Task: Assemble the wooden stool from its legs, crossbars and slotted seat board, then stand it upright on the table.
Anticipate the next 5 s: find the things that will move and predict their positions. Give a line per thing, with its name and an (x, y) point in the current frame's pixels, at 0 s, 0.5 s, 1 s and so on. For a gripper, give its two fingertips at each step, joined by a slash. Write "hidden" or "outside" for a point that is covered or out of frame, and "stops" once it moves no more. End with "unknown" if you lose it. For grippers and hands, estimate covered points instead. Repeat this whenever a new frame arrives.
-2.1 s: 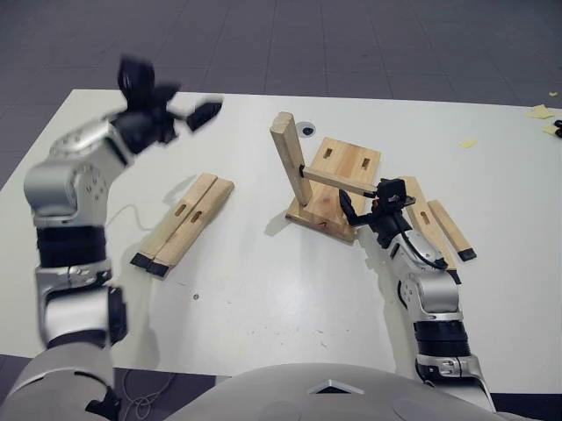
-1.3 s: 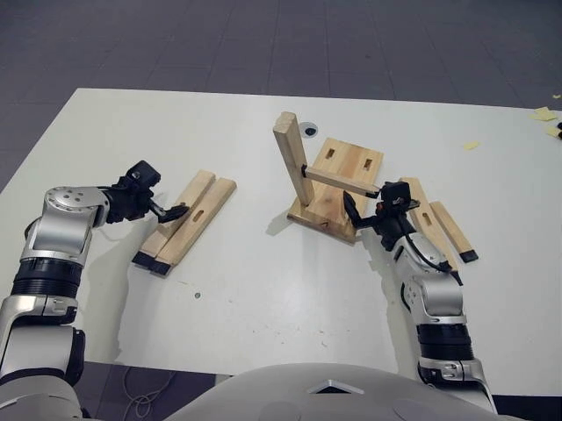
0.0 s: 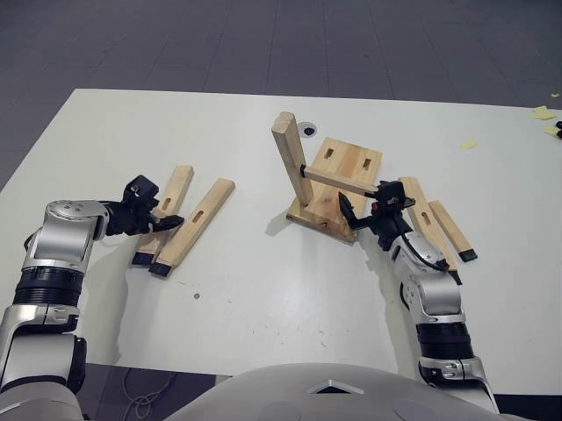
slotted wooden seat board: (335, 189) (334, 189) (334, 189) (330, 186) (319, 180) (318, 184) (318, 185) (319, 185) (327, 189) stops
wooden stool leg: (292, 159) (292, 159) (292, 159) (289, 159) (279, 161) (275, 161) (278, 162) (283, 164) (307, 180) (313, 182) (318, 179)
short wooden crossbar: (339, 182) (339, 182) (339, 182) (337, 179) (330, 173) (327, 178) (329, 179) (332, 180) (356, 185) (360, 184) (363, 179)
wooden stool leg: (164, 215) (165, 178) (194, 19) (314, 31) (347, 45) (351, 42) (372, 39) (418, 37) (443, 44) (462, 58) (460, 77)
left gripper: (158, 202)/(184, 219) (159, 168)/(178, 182) (184, 0)/(217, 12) (309, 8)/(337, 43) (324, 35)/(349, 74) (319, 35)/(343, 75) (300, 45)/(328, 89) (259, 79)/(289, 129) (271, 100)/(301, 156) (291, 123)/(317, 177) (304, 135)/(327, 181)
right gripper: (339, 192)/(383, 182) (366, 162)/(411, 158) (420, 37)/(473, 49) (329, 0)/(385, 0) (387, 0)/(433, 0) (440, 0)/(475, 0) (463, 0)/(498, 0) (502, 0)/(534, 0) (519, 0)/(549, 2) (526, 0)/(555, 7) (508, 17)/(537, 25)

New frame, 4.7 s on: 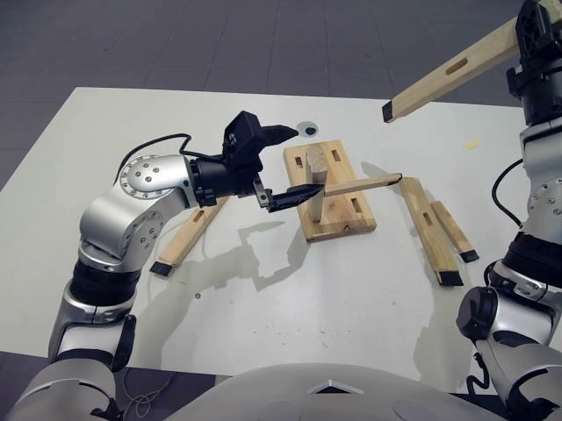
slotted wooden seat board: (328, 189) (329, 184) (331, 179) (332, 176) (331, 175) (331, 175) (331, 175) (331, 175) (329, 175) stops
wooden stool leg: (315, 182) (319, 176) (323, 170) (326, 165) (326, 164) (327, 163) (327, 163) (327, 163) (323, 163) (320, 163) (317, 162)
short wooden crossbar: (362, 184) (363, 175) (364, 167) (365, 160) (365, 158) (365, 156) (363, 156) (362, 155) (359, 155) (356, 154) (353, 153)
wooden stool leg: (470, 64) (454, 85) (437, 107) (424, 123) (414, 132) (406, 138) (405, 135) (403, 132) (399, 132) (394, 132) (390, 131)
left gripper: (299, 132)/(324, 186) (308, 137)/(330, 178) (317, 141)/(336, 170) (323, 143)/(339, 164) (324, 142)/(340, 163) (324, 141)/(341, 161) (324, 141)/(341, 161) (324, 141)/(341, 161) (321, 141)/(337, 160) (317, 140)/(333, 160) (314, 139)/(330, 159)
right gripper: (529, 0)/(557, 9) (495, 28)/(524, 36) (461, 55)/(492, 64) (435, 77)/(467, 85) (422, 89)/(454, 96) (411, 98)/(444, 103) (411, 92)/(444, 98) (412, 86)/(444, 92) (408, 86)/(439, 90) (404, 87)/(434, 88) (399, 87)/(429, 87)

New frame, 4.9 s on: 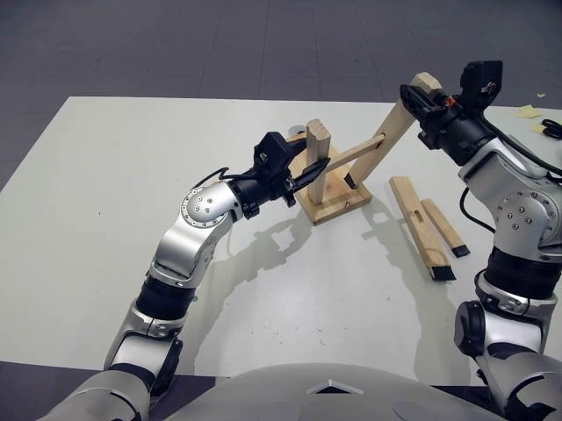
slotted wooden seat board: (326, 176) (324, 177) (322, 177) (324, 177) (327, 176) (328, 175) (328, 173) (322, 169) (321, 170) (312, 172) (300, 178)
wooden stool leg: (317, 162) (315, 162) (313, 162) (315, 162) (321, 161) (324, 160) (328, 158) (311, 155) (301, 153) (287, 151) (288, 143)
short wooden crossbar: (354, 153) (351, 153) (349, 154) (350, 157) (355, 158) (358, 157) (362, 156) (350, 154) (343, 156) (328, 161) (322, 164)
wooden stool leg: (391, 132) (388, 131) (386, 132) (385, 138) (390, 140) (396, 139) (403, 138) (393, 137) (387, 139) (376, 152) (364, 166)
left gripper: (314, 139)/(330, 159) (312, 139)/(328, 159) (311, 139)/(326, 159) (313, 139)/(328, 159) (315, 127)/(336, 148) (307, 70)/(347, 96) (299, 12)/(359, 43) (270, 31)/(331, 51) (157, 52)/(221, 48) (165, 125)/(229, 125) (204, 100)/(264, 110)
right gripper: (400, 87)/(430, 87) (395, 89)/(424, 86) (390, 93)/(419, 88) (389, 91)/(419, 91) (391, 67)/(424, 75) (403, 47)/(439, 61) (416, 28)/(454, 47) (425, 34)/(492, 62) (409, 132)/(461, 133) (414, 155)/(467, 159) (363, 177)/(407, 174)

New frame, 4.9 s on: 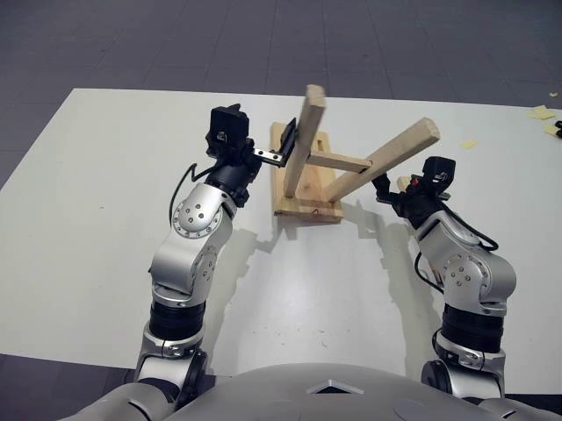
slotted wooden seat board: (305, 174) (280, 194) (268, 196) (265, 185) (261, 174) (257, 165) (254, 160) (254, 163) (251, 168) stops
wooden stool leg: (303, 142) (227, 148) (199, 139) (203, 121) (207, 102) (210, 87) (214, 77) (222, 78) (229, 79) stops
short wooden crossbar: (339, 161) (256, 172) (220, 165) (216, 146) (212, 128) (207, 113) (204, 103) stops
wooden stool leg: (383, 160) (288, 191) (241, 192) (225, 172) (210, 153) (194, 132) (181, 115) stops
left gripper: (237, 104)/(295, 118) (71, 83)/(139, 79) (38, 75)/(106, 77) (94, 76)/(153, 98) (151, 78)/(200, 120) (217, 73)/(259, 128) (268, 79)/(300, 137) (247, 124)/(257, 170) (228, 78)/(255, 107) (171, 0)/(241, 0) (158, 6)/(229, 18)
right gripper: (374, 170)/(421, 171) (321, 205)/(351, 187) (307, 209)/(332, 187) (319, 192)/(348, 176) (331, 174)/(363, 165) (337, 166)/(372, 158) (336, 165)/(373, 156) (336, 166)/(374, 163) (335, 157)/(373, 154) (319, 148)/(354, 140) (304, 158)/(335, 143)

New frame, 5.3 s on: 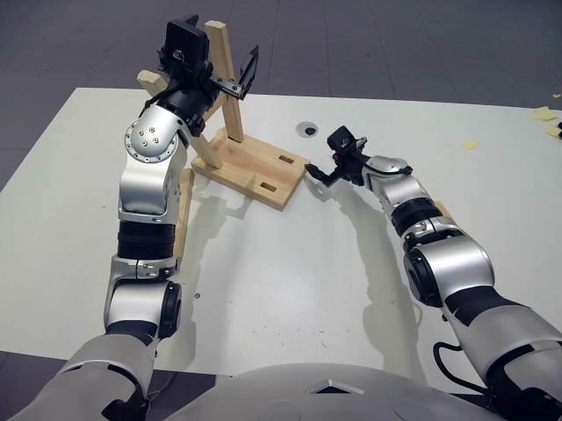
slotted wooden seat board: (252, 168) (252, 166) (251, 165) (266, 160) (267, 159) (269, 158) (269, 160) (269, 165) (269, 169) (262, 193) (262, 193)
wooden stool leg: (226, 82) (234, 79) (243, 75) (277, 72) (280, 72) (283, 72) (282, 73) (276, 75) (270, 78) (246, 100) (246, 100)
short wooden crossbar: (208, 108) (212, 102) (217, 96) (246, 87) (248, 86) (251, 85) (250, 87) (245, 92) (241, 96) (222, 128) (222, 128)
wooden stool leg: (180, 119) (182, 111) (184, 103) (212, 86) (214, 84) (216, 82) (215, 83) (210, 90) (205, 97) (186, 137) (186, 137)
left gripper: (197, 15)/(258, 46) (118, 16)/(189, 32) (40, 18)/(120, 18) (139, 54)/(201, 73) (186, 84)/(227, 113) (234, 114)/(253, 153) (261, 131)/(268, 176) (257, 128)/(266, 174) (254, 126)/(264, 172) (265, 161)/(270, 207) outside
right gripper: (306, 165)/(334, 146) (329, 184)/(360, 171) (353, 203)/(387, 196) (357, 195)/(393, 189) (356, 191)/(392, 184) (355, 187)/(391, 179) (354, 185)/(390, 177) (353, 186)/(390, 178) (352, 188)/(389, 179) (361, 182)/(400, 175) (362, 182)/(400, 175)

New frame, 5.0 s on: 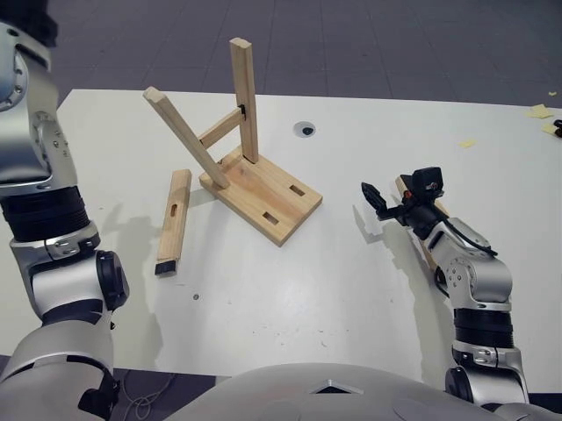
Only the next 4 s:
slotted wooden seat board: (262, 193) (270, 188) (278, 184) (283, 181) stops
wooden stool leg: (246, 100) (272, 98) (299, 96) (314, 95) stops
short wooden crossbar: (222, 128) (244, 119) (265, 111) (278, 105) stops
wooden stool leg: (186, 137) (207, 122) (229, 107) (241, 98) stops
short wooden crossbar: (452, 230) (452, 230) (452, 230) hidden (452, 230) (452, 230) (453, 230) (457, 227) (463, 222)
left gripper: outside outside outside (53, 66)/(134, 67) (50, 80)/(134, 79) (59, 87)/(143, 87) (70, 89)/(152, 91) (78, 93)/(159, 94) (87, 99)/(166, 100)
right gripper: (362, 182)/(400, 175) (350, 186)/(389, 177) (339, 189)/(377, 179) (379, 158)/(426, 150) (417, 201)/(460, 190) (439, 212)/(478, 208) (444, 223)/(482, 222) (448, 230)/(480, 227) (455, 224)/(476, 222)

